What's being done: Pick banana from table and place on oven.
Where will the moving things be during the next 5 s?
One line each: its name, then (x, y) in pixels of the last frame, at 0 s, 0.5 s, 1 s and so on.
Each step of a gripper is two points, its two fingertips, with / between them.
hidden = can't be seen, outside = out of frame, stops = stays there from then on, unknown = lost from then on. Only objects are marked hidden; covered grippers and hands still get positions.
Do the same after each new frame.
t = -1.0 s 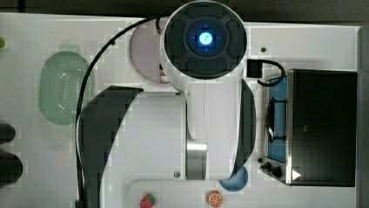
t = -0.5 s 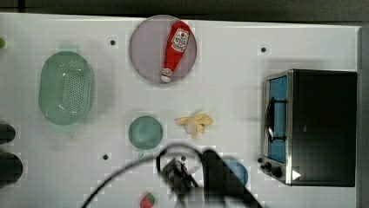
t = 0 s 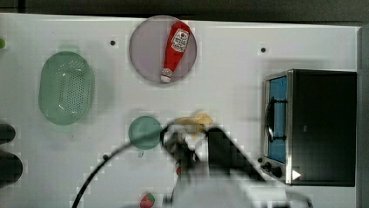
yellow peeled toy banana: (195, 124) (195, 124) (195, 124) (195, 124) hidden hidden (192, 108) (196, 108) (237, 113) (290, 120) (326, 115)
gripper: (211, 181)/(183, 147) (206, 148)/(188, 123) (207, 133)/(191, 111) (202, 138)/(188, 119) (204, 137)/(194, 123) (200, 131)/(195, 124) (195, 124)/(191, 118) (201, 126)/(192, 115) (231, 131)/(223, 120) (293, 142)/(286, 131) (332, 134)/(324, 126)

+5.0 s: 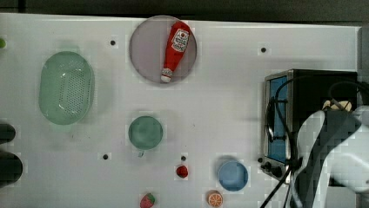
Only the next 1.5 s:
gripper: (335, 134)/(326, 127) (339, 141)/(319, 127) (345, 136)/(315, 117) (320, 124)/(287, 107)

